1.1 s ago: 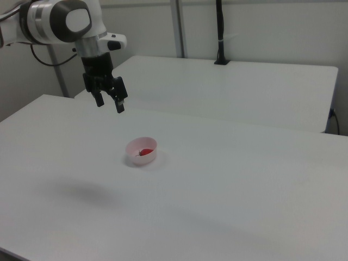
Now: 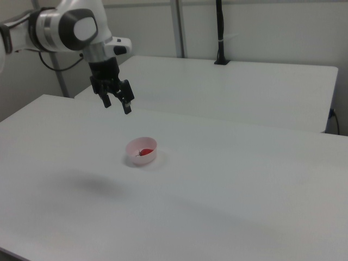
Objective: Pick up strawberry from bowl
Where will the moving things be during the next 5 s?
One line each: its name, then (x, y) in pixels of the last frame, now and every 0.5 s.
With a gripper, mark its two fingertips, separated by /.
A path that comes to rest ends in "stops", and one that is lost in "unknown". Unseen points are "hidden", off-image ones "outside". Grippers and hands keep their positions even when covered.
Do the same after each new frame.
red strawberry: (145, 153) (145, 153) (145, 153) (145, 153) (145, 153) (146, 151) (147, 148) (160, 147) (173, 150) (189, 167) (192, 172)
gripper: (129, 113)/(110, 107) (133, 127)/(118, 120) (139, 147)/(132, 138) (144, 151)/(140, 144) (145, 154)/(141, 147) (146, 160)/(141, 153) (146, 154)/(143, 149) (147, 138)/(140, 134) (185, 159)/(175, 157) (194, 166)/(182, 164) (191, 151)/(169, 148)

